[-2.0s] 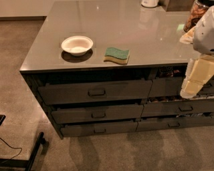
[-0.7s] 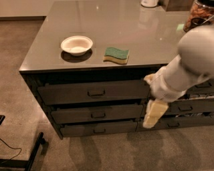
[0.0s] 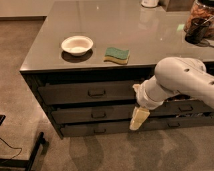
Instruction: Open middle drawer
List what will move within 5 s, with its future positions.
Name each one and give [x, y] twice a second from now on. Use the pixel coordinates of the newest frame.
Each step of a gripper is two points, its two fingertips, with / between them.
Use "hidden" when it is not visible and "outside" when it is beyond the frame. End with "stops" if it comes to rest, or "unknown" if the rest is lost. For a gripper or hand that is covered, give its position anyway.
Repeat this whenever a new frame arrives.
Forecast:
robot gripper: [133, 86]/[133, 129] [133, 88]/[133, 130] [128, 95]/[128, 134] [120, 99]/[119, 134] [117, 104]/[116, 135] [117, 104]/[116, 135] [117, 106]/[116, 136] [118, 105]/[117, 134] [117, 104]/[116, 132] [116, 103]/[115, 129] [116, 103]/[114, 127]

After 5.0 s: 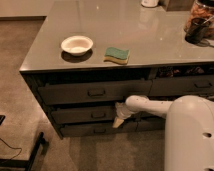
dark gray drawer with handle: [98, 114] [98, 114] [98, 115] [98, 117] [98, 117] [98, 118] [98, 119] [98, 119] [98, 119] [98, 119] [98, 125]
robot gripper: [116, 103]/[114, 127] [115, 104]/[114, 119] [115, 107]/[114, 118] [114, 109]/[114, 120] [115, 110]/[114, 122] [115, 111]/[114, 125] [115, 112]/[114, 130] [117, 111]/[116, 139] [117, 112]/[118, 141] [117, 114]/[120, 144] [118, 117]/[121, 147]

